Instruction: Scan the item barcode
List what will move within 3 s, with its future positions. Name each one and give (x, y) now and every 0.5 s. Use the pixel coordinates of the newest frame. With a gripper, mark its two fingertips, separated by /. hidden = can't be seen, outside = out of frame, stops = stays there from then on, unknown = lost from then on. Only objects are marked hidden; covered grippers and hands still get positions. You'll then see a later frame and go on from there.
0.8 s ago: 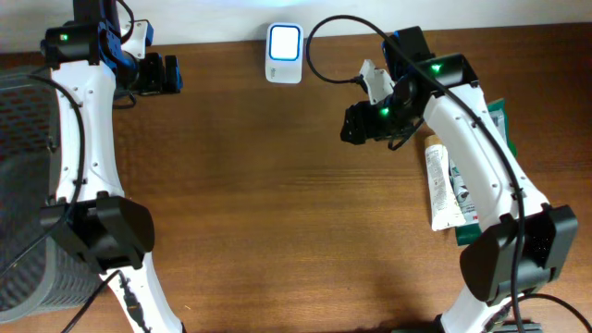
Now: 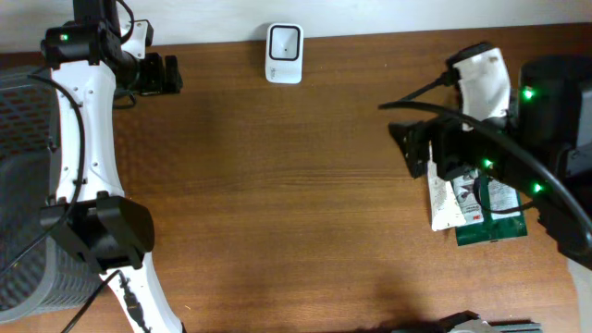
robot's left gripper: (136, 88)/(182, 82) (136, 88)/(182, 82) (136, 88)/(182, 82) (136, 88)/(182, 82) (125, 84)/(182, 86) (149, 200)/(202, 205) (150, 211)/(202, 216)
robot's right gripper: (390, 126)/(448, 101) (405, 152)/(463, 132) (386, 211)/(431, 194) stops

